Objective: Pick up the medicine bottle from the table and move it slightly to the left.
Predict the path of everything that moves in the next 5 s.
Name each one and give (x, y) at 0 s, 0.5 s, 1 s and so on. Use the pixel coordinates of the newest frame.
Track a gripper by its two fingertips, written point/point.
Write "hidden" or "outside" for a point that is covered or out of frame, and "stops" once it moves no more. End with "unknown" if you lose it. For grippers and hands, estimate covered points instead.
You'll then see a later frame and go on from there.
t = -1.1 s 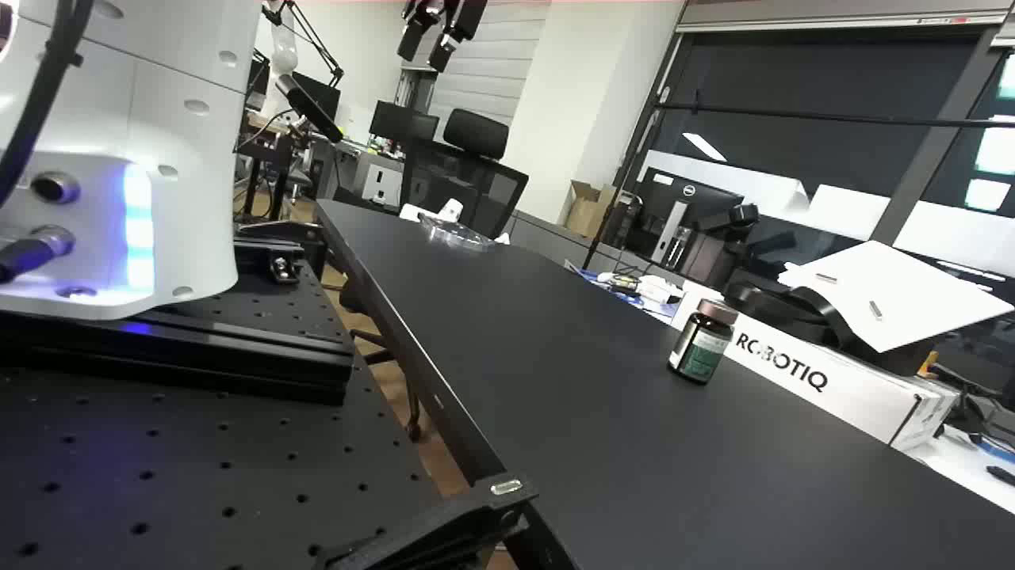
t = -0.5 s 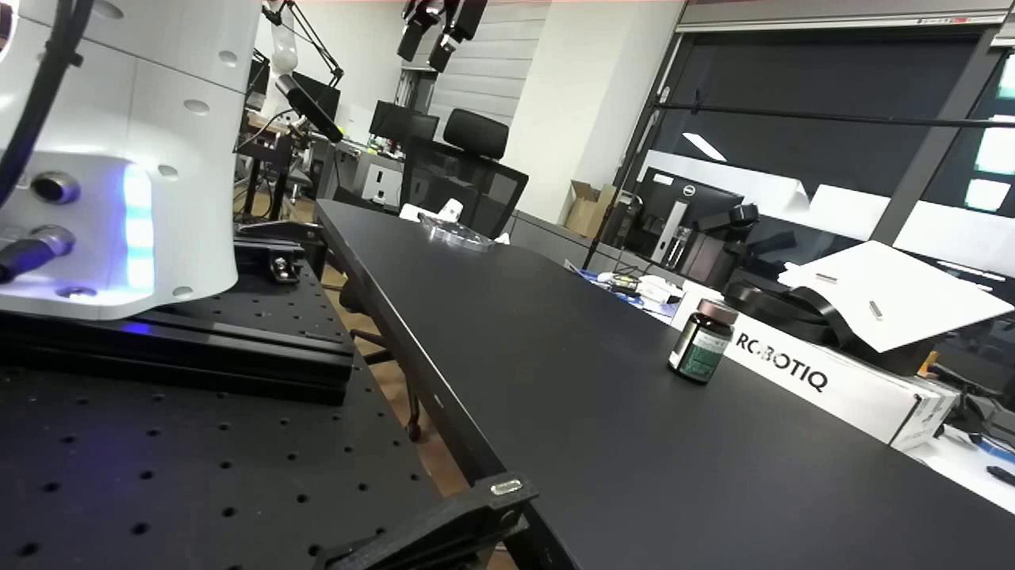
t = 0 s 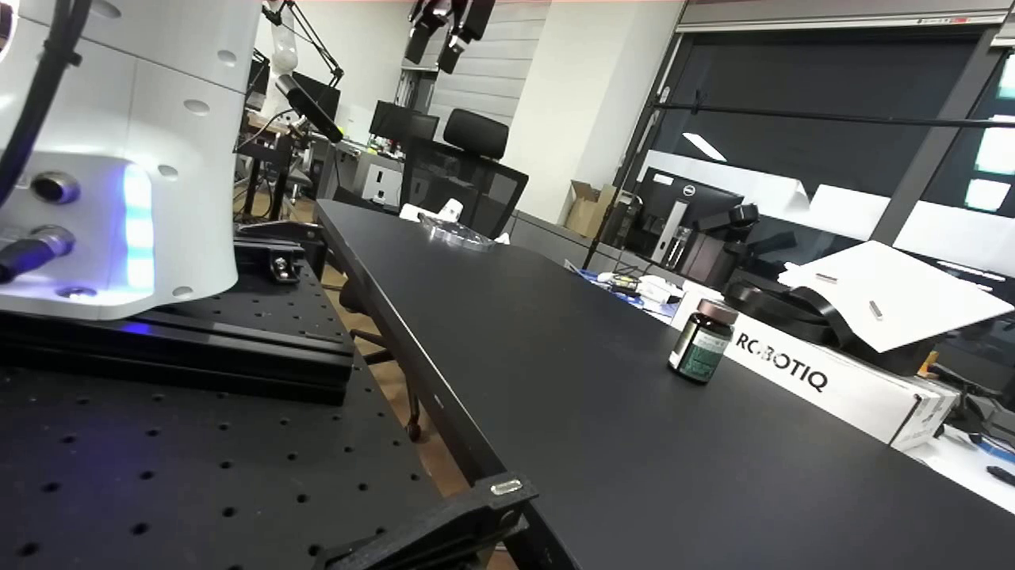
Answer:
dark medicine bottle with green label: (703, 342) (703, 342) (703, 342) (703, 342) (703, 342) (703, 342) (703, 342) (703, 342) (703, 342) (703, 336) (697, 296)
gripper: (446, 71)/(415, 62) (574, 74)/(531, 76) (722, 86)/(666, 90) (735, 96)/(679, 99) (740, 121)/(685, 120) (756, 197)/(705, 188) (748, 257)/(700, 242) (750, 292)/(701, 275) (750, 314)/(702, 295) (734, 322)/(701, 307) (731, 275)/(700, 263)

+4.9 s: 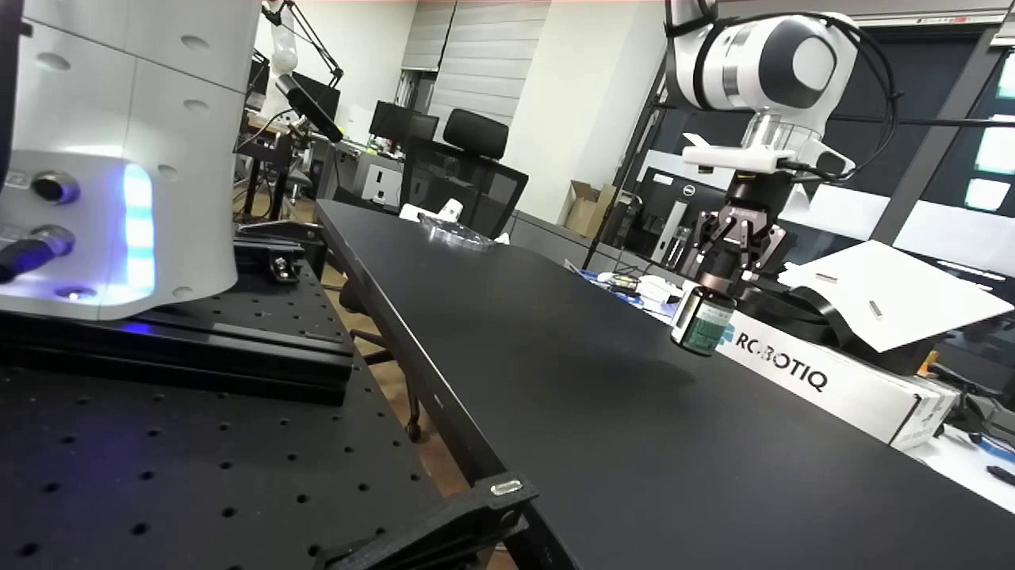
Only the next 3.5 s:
dark medicine bottle with green label: (704, 315) (679, 245) (616, 222) (561, 220) (512, 231) (472, 240) (470, 247) (467, 253)
gripper: (734, 294)/(703, 282) (714, 219)/(678, 209) (659, 181)/(620, 171) (574, 190)/(539, 179) (517, 200)/(486, 188) (498, 222)/(469, 209) (493, 234)/(463, 221) (513, 203)/(467, 183)

